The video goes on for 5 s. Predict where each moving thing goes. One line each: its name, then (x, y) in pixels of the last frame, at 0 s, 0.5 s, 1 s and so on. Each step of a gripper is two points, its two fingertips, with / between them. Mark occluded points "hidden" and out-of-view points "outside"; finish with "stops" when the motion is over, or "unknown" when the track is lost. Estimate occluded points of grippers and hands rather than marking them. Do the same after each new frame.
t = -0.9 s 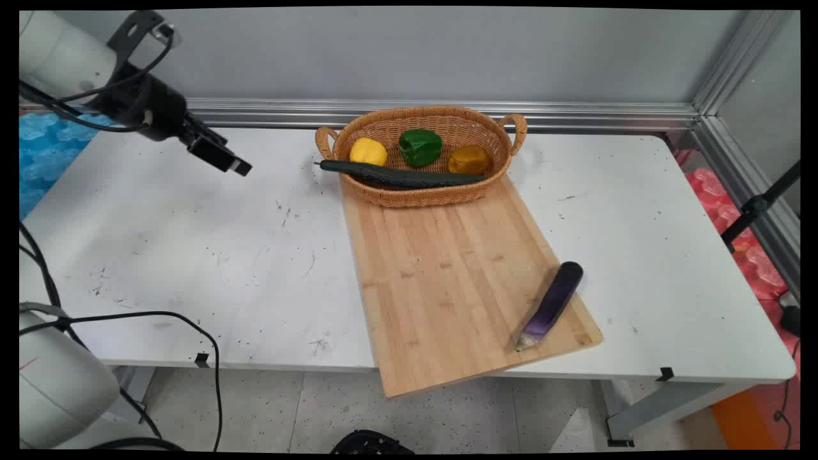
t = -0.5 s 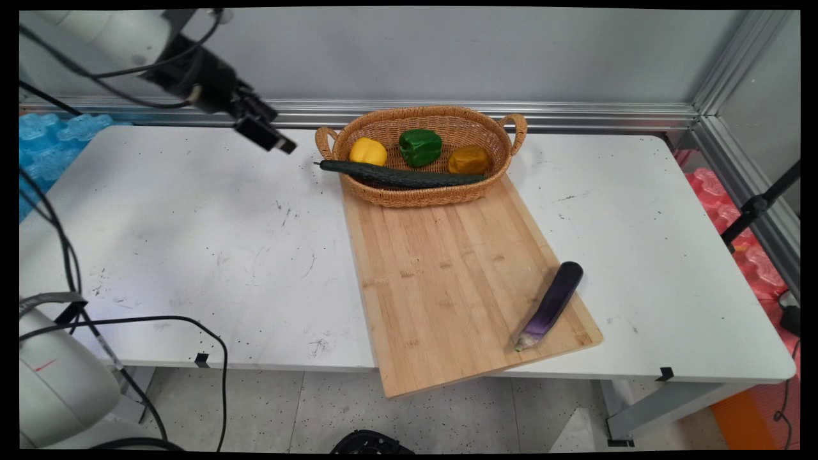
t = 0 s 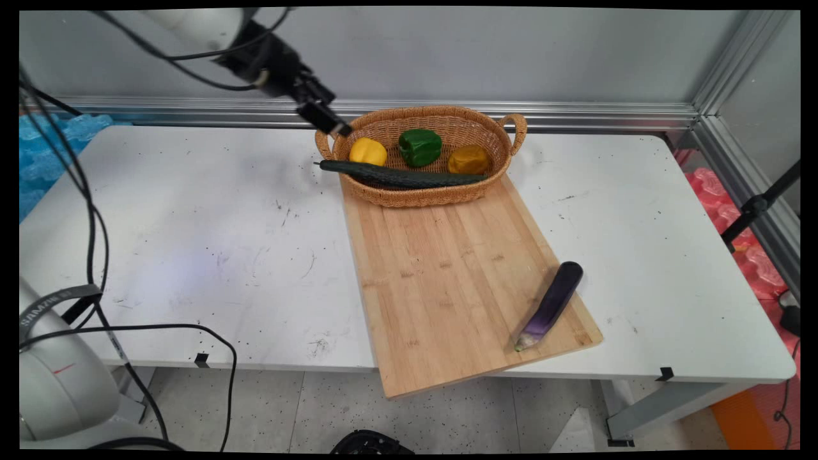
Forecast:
yellow-brown potato: (469, 161) (469, 161) (469, 161) (469, 161) (469, 161) (467, 160) (462, 150) (453, 133) (450, 135) (449, 167) (445, 199)
black robot gripper: (348, 133)/(335, 102) (405, 129)/(392, 101) (439, 142)/(428, 117) (472, 156)/(462, 134) (482, 164)/(472, 143) (481, 162)/(474, 147) (476, 153)/(469, 137) (469, 137)/(462, 120) (465, 142)/(458, 120) (462, 176)/(458, 149) (457, 211)/(456, 182)

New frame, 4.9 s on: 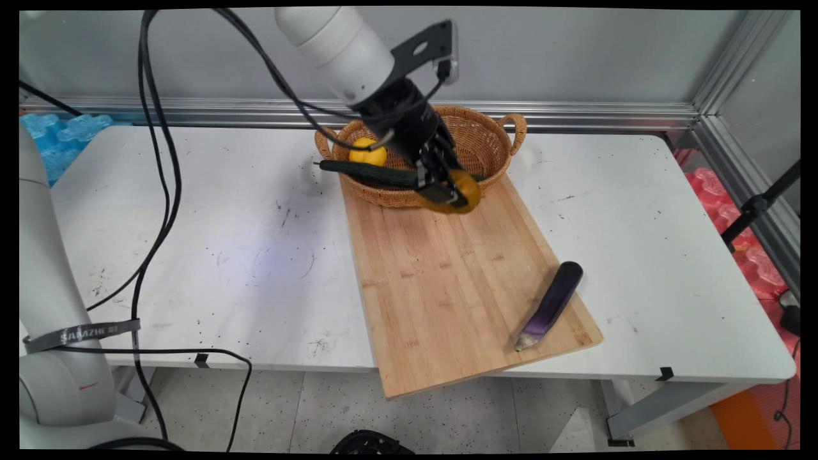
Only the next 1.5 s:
yellow-brown potato: (447, 192) (438, 220) (451, 230) (467, 230)
black robot gripper: (460, 203)/(459, 174) (447, 231)/(448, 206) (460, 241)/(461, 217) (477, 239)/(476, 217)

